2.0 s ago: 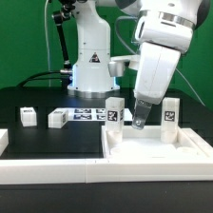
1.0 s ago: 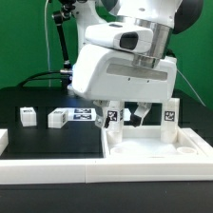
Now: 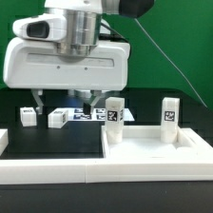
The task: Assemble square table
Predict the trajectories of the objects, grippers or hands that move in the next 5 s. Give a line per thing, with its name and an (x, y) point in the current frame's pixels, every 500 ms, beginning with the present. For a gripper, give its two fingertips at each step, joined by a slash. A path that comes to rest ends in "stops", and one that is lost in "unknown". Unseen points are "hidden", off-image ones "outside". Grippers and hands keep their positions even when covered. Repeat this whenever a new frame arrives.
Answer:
gripper: (45, 114)/(82, 114) (43, 115)/(80, 115) (35, 112)/(70, 112) (31, 113)/(66, 114) (33, 113)/(63, 115) (33, 114)/(63, 116) (37, 116)/(65, 118) (42, 116)/(70, 116) (45, 118)/(72, 118) (43, 119)/(70, 119) (42, 118)/(69, 119)

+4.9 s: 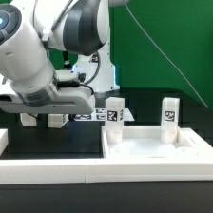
white table leg with marker tags: (59, 118) (59, 118) (59, 118) (58, 118) (58, 118) (57, 115) (57, 112) (58, 114) (60, 115) (69, 116) (98, 109)
gripper: (42, 119)/(69, 119) (44, 120)/(71, 121) (43, 120)/(69, 121) (47, 120)/(64, 121) (50, 120)/(61, 121) (52, 112)/(64, 112) (48, 116)/(61, 117) (49, 113)/(63, 113) (53, 111)/(68, 112) (57, 109)/(73, 111) (86, 103)/(103, 105)

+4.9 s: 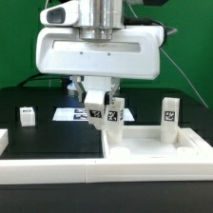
white table leg with marker tags: (96, 109) (106, 110) (128, 107) (146, 106) (169, 111) (174, 113) (176, 115) (183, 117) (187, 121) stops
gripper: (87, 102)/(104, 104) (87, 104)/(104, 105) (127, 99)/(144, 101) (134, 100)/(151, 101) (168, 103)/(186, 102) (168, 104)/(186, 104) (168, 105)/(186, 105) (175, 107)/(194, 106) (177, 109)/(196, 109) (178, 110)/(196, 110) (180, 110)/(198, 110)

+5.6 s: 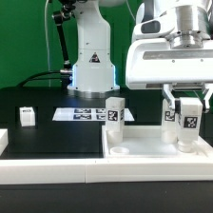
white table leg with marker tags: (189, 123) (190, 124) (190, 123) (190, 126) (189, 129) (190, 130) (190, 130) (187, 132) stops
gripper: (182, 111)/(200, 111) (182, 111)/(201, 111) (183, 111)/(201, 111) (184, 112)/(202, 112) (182, 117)/(200, 117) (183, 118)/(201, 118) (184, 118)/(201, 118) (172, 119)/(211, 121) (168, 116)/(208, 117) (164, 114)/(205, 115) (161, 118)/(201, 118)

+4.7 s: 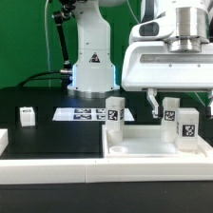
gripper: (164, 116)/(205, 117) (160, 117)/(200, 117) (163, 117)/(204, 117) (163, 119)/(205, 118) (157, 119)/(199, 118) (170, 121)/(211, 119) (168, 122)/(210, 121) (178, 122)/(197, 121) (178, 121)/(197, 122) (178, 121)/(192, 123) (179, 120)/(187, 123)

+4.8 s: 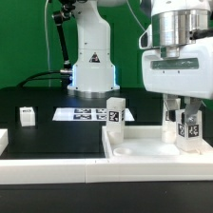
gripper: (178, 121)/(188, 123) (182, 120)/(185, 124) (181, 119)/(186, 126) (174, 119)/(195, 126) (168, 120)/(203, 125) (169, 119)/(210, 122) (172, 119)/outside (178, 120)/outside (184, 121)/(204, 122) (184, 121)/(203, 122) (184, 120)/(199, 123)

